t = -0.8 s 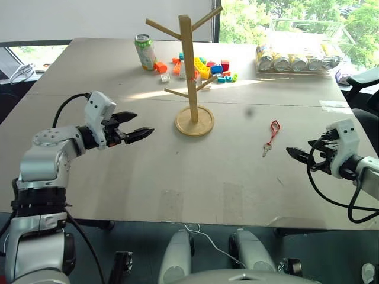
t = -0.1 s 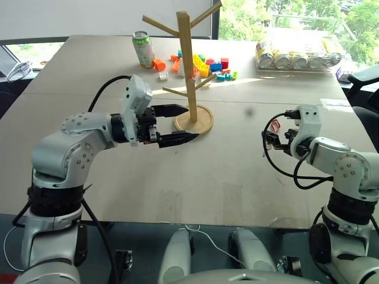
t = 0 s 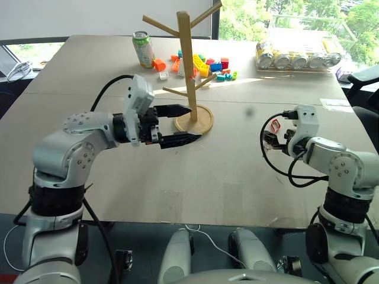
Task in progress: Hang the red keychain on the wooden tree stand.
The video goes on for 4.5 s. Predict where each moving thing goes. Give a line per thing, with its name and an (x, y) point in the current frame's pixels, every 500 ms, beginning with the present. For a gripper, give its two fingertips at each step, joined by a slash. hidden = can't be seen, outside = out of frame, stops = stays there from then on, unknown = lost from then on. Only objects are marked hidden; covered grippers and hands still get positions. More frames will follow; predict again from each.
red keychain with key: (271, 138) (271, 138) (267, 137) (255, 128) (237, 113) (219, 103) (206, 96) stops
left gripper: (192, 110)/(202, 135) (198, 112)/(207, 138) (200, 108)/(210, 134) (191, 104)/(202, 128) (173, 101)/(187, 120) (158, 87)/(175, 102) (150, 81)/(167, 95) stops
right gripper: (263, 133)/(285, 133) (262, 132)/(282, 133) (266, 132)/(275, 131) (257, 125)/(261, 124) (239, 115)/(242, 112) (219, 102)/(221, 99) (206, 97)/(209, 93) (204, 93)/(206, 90) stops

